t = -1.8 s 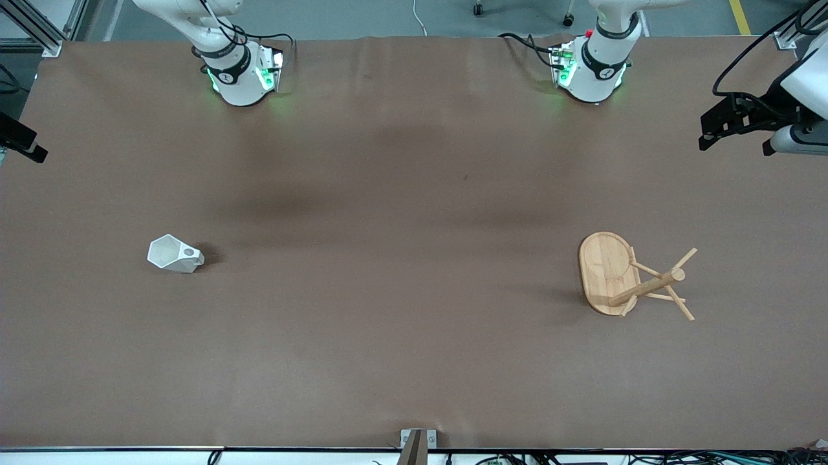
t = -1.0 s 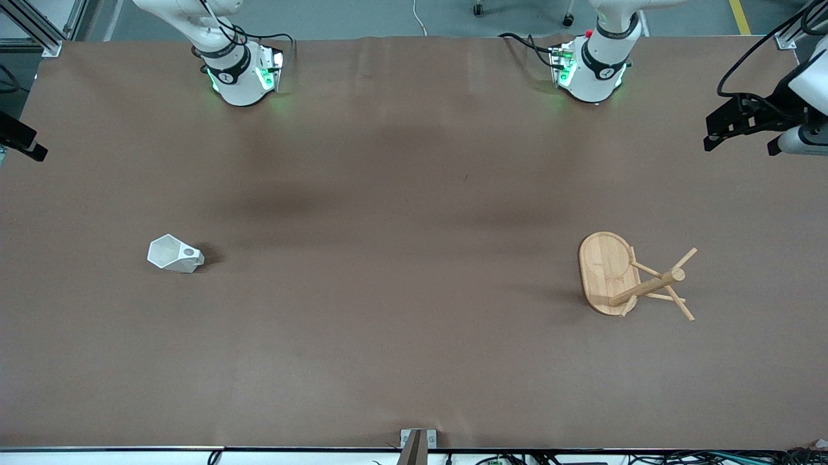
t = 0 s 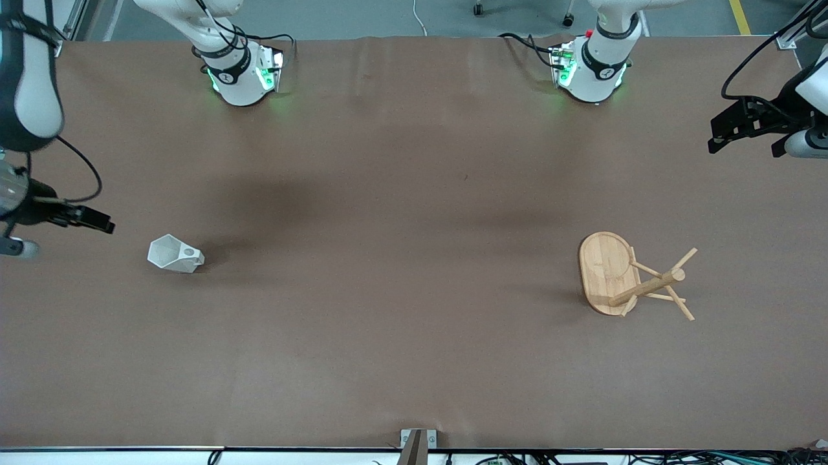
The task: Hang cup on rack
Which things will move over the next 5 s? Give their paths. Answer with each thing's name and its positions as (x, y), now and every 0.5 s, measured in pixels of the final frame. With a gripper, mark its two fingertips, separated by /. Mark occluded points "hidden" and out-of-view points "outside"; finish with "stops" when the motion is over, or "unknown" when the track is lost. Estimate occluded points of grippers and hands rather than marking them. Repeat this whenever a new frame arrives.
white faceted cup: (175, 254) (175, 254) (175, 254) (175, 254) (173, 258) (170, 254) (210, 248) (320, 219) (378, 194) (419, 178) (422, 177)
robot's left gripper: (711, 149)/(770, 153) (706, 148)/(764, 152) (699, 146)/(758, 152) (681, 151)/(738, 159) (688, 156)/(746, 163) (692, 159)/(751, 165) (694, 160)/(752, 169) (599, 124)/(643, 157) (546, 133)/(584, 173) (462, 130)/(493, 176) (439, 142)/(462, 187)
robot's right gripper: (66, 220)/(108, 227) (110, 248)/(145, 254) (130, 254)/(155, 258) (144, 254)/(159, 257) (155, 256)/(157, 256) (152, 253)/(154, 253) (185, 252)/(186, 252) (311, 225)/(312, 224) (374, 194)/(375, 194) (411, 182)/(411, 181) (412, 182)/(413, 181)

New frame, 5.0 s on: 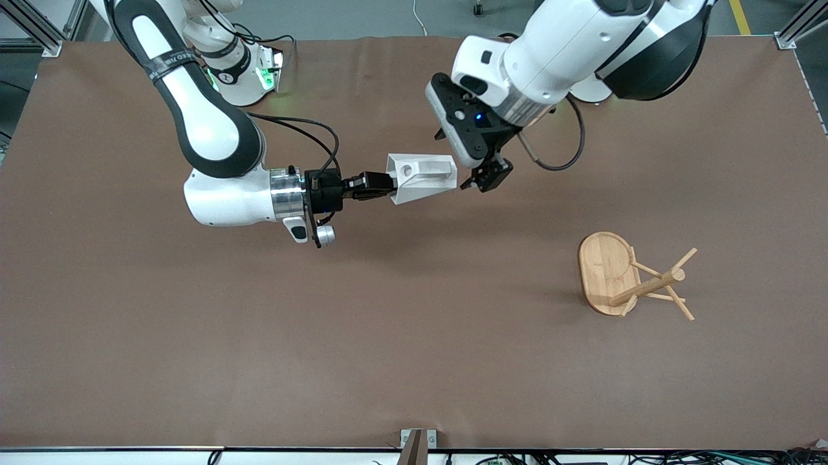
white faceted cup: (422, 177) (423, 176) (428, 177) (431, 177) (429, 181) (433, 189) (466, 205) (521, 234) (550, 249) (571, 256) (589, 249)
robot's left gripper: (440, 140)/(463, 185) (431, 151)/(450, 196) (432, 154)/(447, 198) (433, 157)/(446, 195) (432, 160)/(446, 197) (435, 167)/(450, 203) (476, 182)/(499, 213) (517, 209)/(551, 228) (545, 228)/(578, 244) (562, 234)/(594, 249) (579, 228)/(611, 240)
robot's right gripper: (412, 182)/(413, 181) (414, 180)/(414, 180) (422, 180)/(423, 179) (423, 182)/(423, 181) (422, 181)/(425, 178) (345, 216)/(362, 206) (195, 250)/(230, 249) (72, 209)/(120, 212) (17, 158)/(70, 166) outside/(52, 157) (0, 147)/(57, 154)

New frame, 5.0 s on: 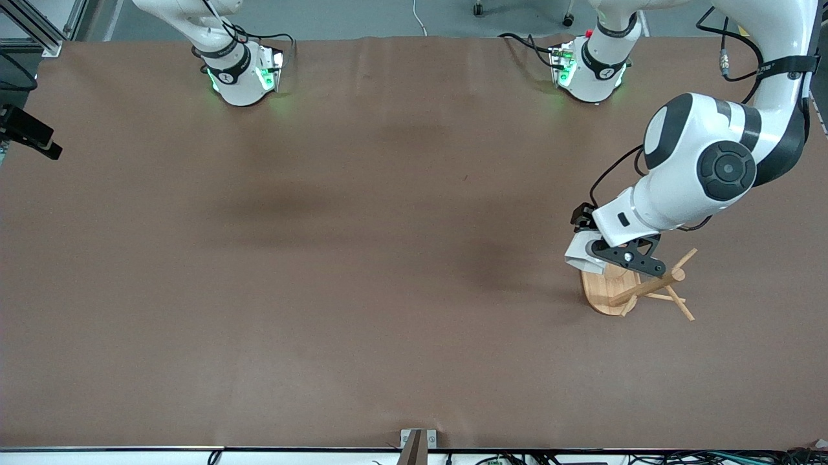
white faceted cup: (589, 249) (596, 249) (603, 252) (608, 254) (616, 261) (627, 266) (630, 271) (631, 277) stops
robot's left gripper: (579, 229)/(611, 241) (586, 229)/(618, 239) (592, 231)/(625, 241) (597, 235)/(630, 244) (604, 241)/(636, 250) (614, 246)/(647, 254) (618, 250)/(651, 257) (614, 250)/(654, 259) (625, 240)/(670, 247) (681, 184)/(736, 190) (686, 139)/(744, 145)

